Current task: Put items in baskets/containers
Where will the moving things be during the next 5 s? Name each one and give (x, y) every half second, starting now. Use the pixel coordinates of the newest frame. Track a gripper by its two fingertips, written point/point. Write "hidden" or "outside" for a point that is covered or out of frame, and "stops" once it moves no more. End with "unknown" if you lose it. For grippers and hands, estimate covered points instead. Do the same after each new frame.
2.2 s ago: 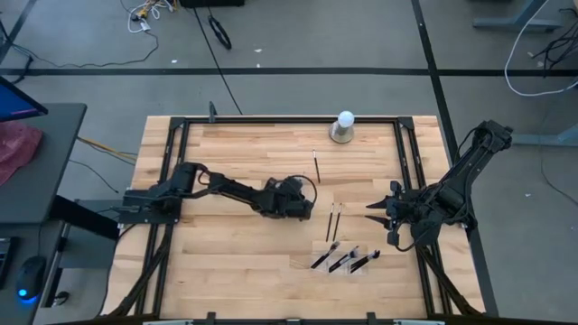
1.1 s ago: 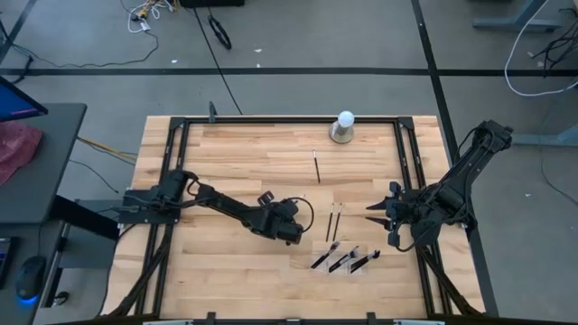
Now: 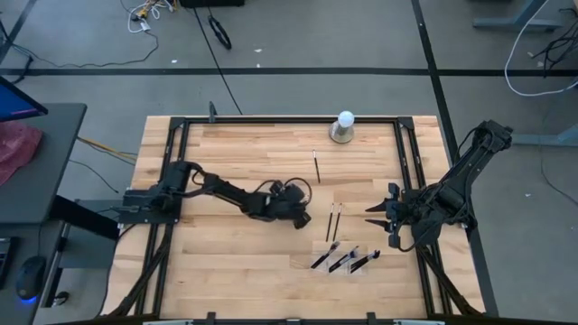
thin black makeup brush: hidden (292, 204) (294, 208) (299, 208) (301, 206) (301, 206) (301, 206) (302, 207) (304, 208) (310, 204) (321, 202)
robot's left gripper: (299, 195)/(305, 202) (295, 206)/(299, 212) (300, 212)/(300, 212) (310, 210)/(310, 210) (312, 203)/(312, 204) (310, 202)/(311, 212) (307, 207)/(307, 214) (307, 213)/(307, 213) (314, 209)/(314, 209) (320, 205)/(320, 205) (331, 199)/(331, 200)

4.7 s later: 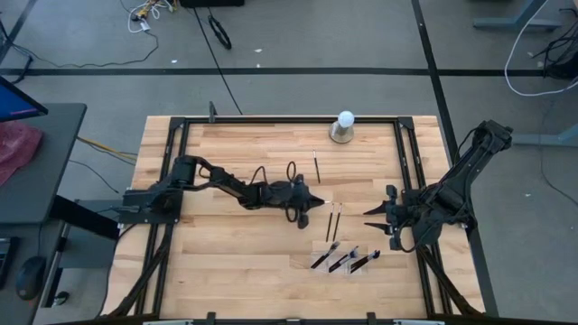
thin black makeup brush: (312, 201) (326, 202) (332, 207) (337, 210) (352, 220) (358, 255) (336, 261) (328, 257) stops
robot's left gripper: (324, 203)/(324, 203) (338, 203)/(338, 204) (347, 209)/(347, 210) (347, 210)/(347, 211) (347, 204)/(347, 212) (323, 208)/(325, 217) (308, 212)/(312, 219) (308, 207)/(311, 214) stops
robot's right gripper: (365, 223)/(364, 214) (350, 212)/(352, 202) (350, 217)/(349, 206) (349, 213)/(349, 212) (357, 216)/(357, 216) (375, 252)/(375, 252) (344, 259)/(343, 259) (332, 257)/(332, 256) (328, 253)/(327, 249) (335, 234)/(333, 223) (358, 209)/(358, 200)

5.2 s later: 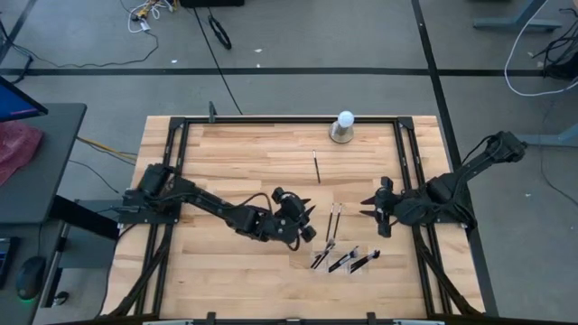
robot's left gripper: (311, 199)/(315, 205) (321, 179)/(327, 184) (313, 161)/(323, 167) (307, 156)/(318, 160) (310, 158)/(320, 161) (311, 159)/(323, 164) (304, 160)/(316, 166) (302, 164)/(313, 170) (308, 159)/(318, 166) (310, 162)/(316, 167) (315, 173)/(315, 174)

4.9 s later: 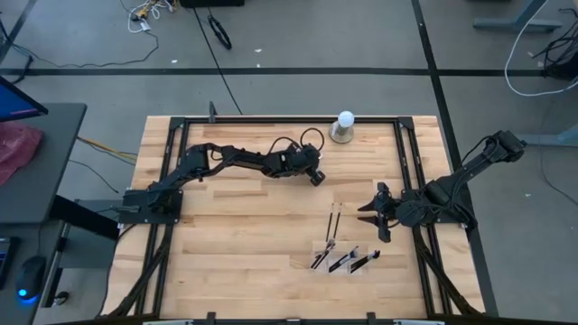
thin black makeup brush: (309, 163) (314, 177) (318, 183) (337, 189) (351, 204) (351, 207) (352, 207) (353, 205) (366, 222) (353, 245) (346, 257)
robot's left gripper: (314, 170)/(315, 172) (319, 182)/(319, 183) (324, 176)/(324, 176) (346, 183)/(346, 184) (359, 206)/(359, 207) (359, 207)/(359, 208) (359, 207)/(359, 208) (360, 205)/(360, 208) (343, 196)/(346, 213) (316, 195)/(324, 210) (311, 197)/(320, 211)
robot's right gripper: (358, 218)/(358, 210) (358, 220)/(358, 212) (355, 214)/(356, 207) (350, 210)/(351, 201) (350, 210)/(350, 199) (358, 214)/(357, 203) (361, 209)/(361, 201) (362, 206)/(362, 205) (373, 219)/(373, 218) (358, 250)/(358, 249) (345, 254)/(345, 253)

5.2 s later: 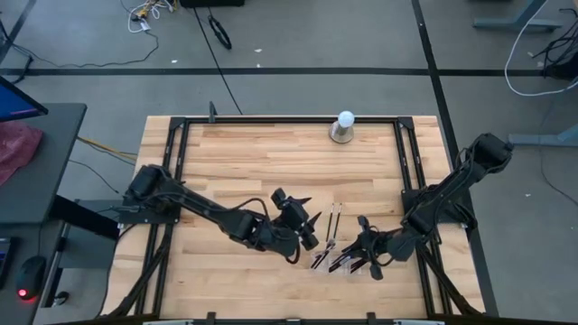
thin black makeup brush: (337, 223) (337, 223) (337, 223) (337, 223) (337, 223) (338, 223) (339, 222) (349, 217) (359, 208) (366, 200) (373, 193)
robot's left gripper: (311, 198)/(321, 212) (312, 200)/(322, 213) (317, 194)/(327, 205) (323, 190)/(333, 198) (329, 195)/(339, 203) (326, 200)/(335, 208) (322, 202)/(331, 210) (311, 199)/(318, 206) (291, 196)/(298, 202) (300, 209)/(310, 214) (297, 204)/(303, 209)
robot's right gripper: (343, 254)/(343, 254) (347, 255)/(345, 245) (371, 249)/(367, 239) (383, 255)/(378, 248) (382, 254)/(378, 248) (382, 254)/(378, 247) stops

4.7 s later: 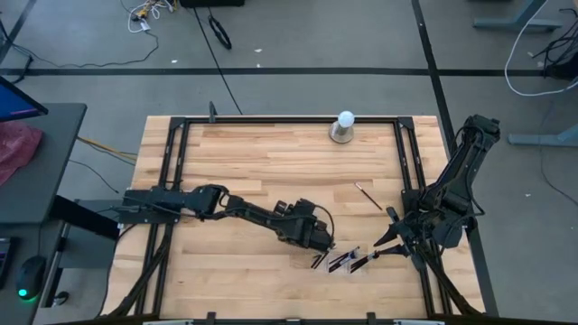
thin black makeup brush: (368, 197) (376, 191) (383, 186) (386, 184) (387, 183) (387, 183) (387, 183) (387, 182) (387, 182) (369, 186) (346, 191)
robot's left gripper: (299, 206)/(308, 210) (286, 198)/(291, 203) (279, 191)/(284, 196) (284, 194)/(285, 194) (276, 171)/(276, 171) (306, 154)/(306, 154) (313, 164)/(313, 165) (317, 188)/(317, 189) (308, 197)/(308, 197) (271, 203)/(271, 203) (263, 210)/(263, 210)
robot's right gripper: (378, 254)/(375, 247) (378, 254)/(375, 247) (372, 237)/(371, 231) (366, 193)/(369, 189) (349, 190)/(351, 186) (362, 172)/(363, 171) (381, 167)/(383, 165) (382, 175)/(387, 169) (380, 176)/(381, 175) (369, 179)/(370, 179) (334, 186)/(335, 186)

